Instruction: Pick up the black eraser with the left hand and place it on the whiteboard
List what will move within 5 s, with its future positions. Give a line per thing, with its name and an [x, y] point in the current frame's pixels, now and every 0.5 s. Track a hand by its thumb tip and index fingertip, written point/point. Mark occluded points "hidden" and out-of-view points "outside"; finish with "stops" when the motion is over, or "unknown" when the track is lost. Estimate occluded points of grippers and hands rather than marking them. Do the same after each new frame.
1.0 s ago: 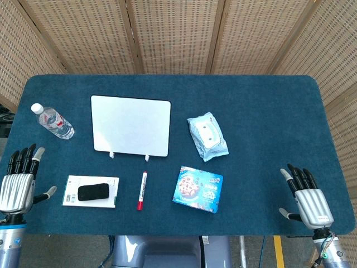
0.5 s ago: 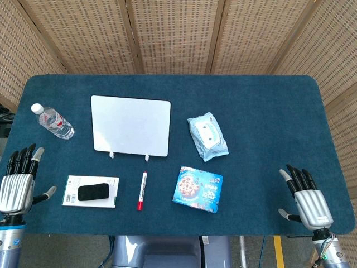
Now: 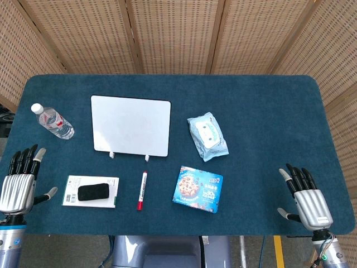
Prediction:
black eraser: [93, 192] [93, 192] [93, 192] [93, 192] [93, 192] [93, 192] [93, 192] [93, 191] [93, 184] [92, 167] [92, 141]
left robot hand: [56, 189]/[44, 149] [70, 195]/[65, 157] [81, 205]/[82, 174] [88, 206]/[90, 178] [92, 204]/[94, 178] [96, 203]/[98, 179] [98, 201]/[100, 179] [99, 200]/[101, 181] [98, 192]/[101, 174] [98, 177]/[100, 157] [97, 150]/[99, 131]
right robot hand: [278, 209]/[280, 170] [280, 208]/[283, 168] [282, 207]/[285, 168] [282, 208]/[285, 168] [282, 208]/[286, 168] stops

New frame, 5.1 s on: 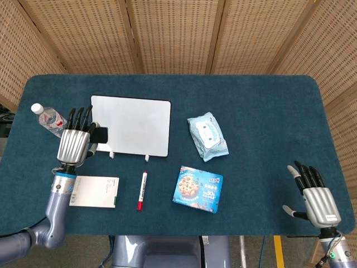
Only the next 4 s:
black eraser: [92, 135] [107, 118] [120, 121] [123, 122] stops
left robot hand: [96, 144]/[99, 126] [110, 128]/[114, 110] [123, 131]/[128, 113] [126, 133]/[132, 115] [126, 133]/[131, 115] [125, 133]/[131, 116] [123, 135]/[130, 108] [109, 158]/[105, 124] [68, 193]/[63, 154]

